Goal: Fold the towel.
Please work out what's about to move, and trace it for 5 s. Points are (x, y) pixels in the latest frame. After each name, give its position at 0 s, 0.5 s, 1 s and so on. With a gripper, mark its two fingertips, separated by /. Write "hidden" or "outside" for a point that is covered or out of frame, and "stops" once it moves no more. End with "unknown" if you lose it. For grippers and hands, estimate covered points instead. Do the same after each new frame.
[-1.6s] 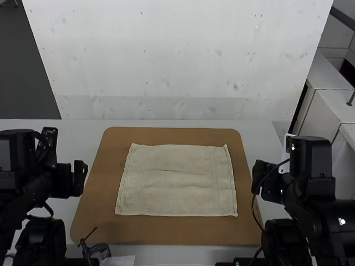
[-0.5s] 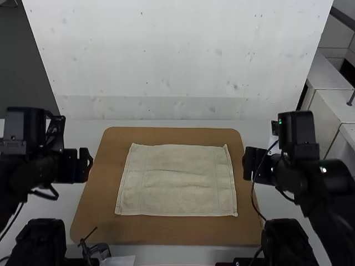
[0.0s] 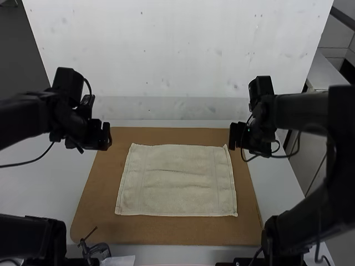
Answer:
beige towel: (177, 180) (177, 180) (177, 180) (177, 180) (177, 180) (178, 180) (178, 176) (180, 158) (180, 165) (181, 173) (181, 178)
left gripper: (82, 141)/(110, 142) (88, 142)/(115, 143) (95, 143)/(120, 145) (103, 143)/(127, 145) (118, 143)/(136, 146) (129, 147)/(135, 148) (132, 141)/(134, 142) (130, 121)/(132, 121) (125, 145)/(128, 145) (123, 162)/(125, 162) (123, 174)/(126, 174)
right gripper: (230, 146)/(256, 150) (227, 147)/(244, 149) (224, 148)/(233, 149) (221, 149)/(224, 149) (221, 149)/(224, 149) (222, 149)/(224, 149) (224, 144)/(226, 144) (225, 120)/(227, 120) (228, 136)/(230, 136) (235, 157)/(237, 157) (235, 167)/(237, 167)

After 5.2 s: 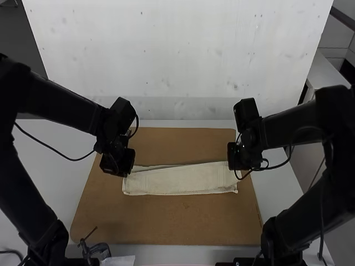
beige towel: (181, 179) (181, 179) (181, 179) (181, 179) (183, 179) (196, 178) (206, 176) (206, 174) (197, 173) (192, 172) (190, 171)
left gripper: (124, 177)/(126, 177) (127, 168)/(130, 168) (118, 166)/(136, 167) (111, 159)/(137, 159) (109, 153)/(135, 153) (107, 151)/(133, 150) (105, 149)/(131, 148) (101, 149)/(128, 147) (96, 151)/(123, 149) stops
right gripper: (234, 168)/(236, 168) (232, 171)/(234, 171) (229, 175)/(245, 177) (228, 178)/(250, 183) (232, 180)/(242, 184) (248, 180)/(251, 181) (245, 172)/(248, 173) (222, 163)/(225, 163) (192, 162)/(195, 162) (176, 160)/(179, 160) (167, 162)/(173, 161)

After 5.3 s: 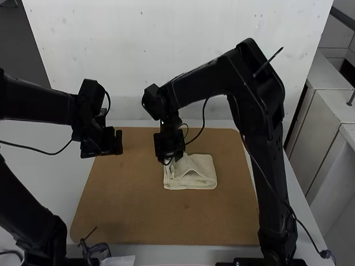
left gripper: (94, 155)/(121, 152) (94, 156)/(122, 153) (95, 156)/(123, 153) (94, 154)/(122, 152) (93, 153)/(122, 151) (90, 143)/(120, 142) (81, 132)/(112, 130) (67, 123)/(98, 117) (53, 121)/(85, 114) (45, 149)/(79, 145) (48, 166)/(83, 167)
right gripper: (165, 163)/(176, 161) (172, 136)/(183, 136) (166, 164)/(172, 163) (175, 148)/(191, 149) (184, 131)/(209, 134) (222, 134)/(251, 139) (244, 141)/(274, 147) (251, 147)/(281, 155) (256, 151)/(287, 161) (256, 155)/(287, 164) (257, 168)/(289, 174)

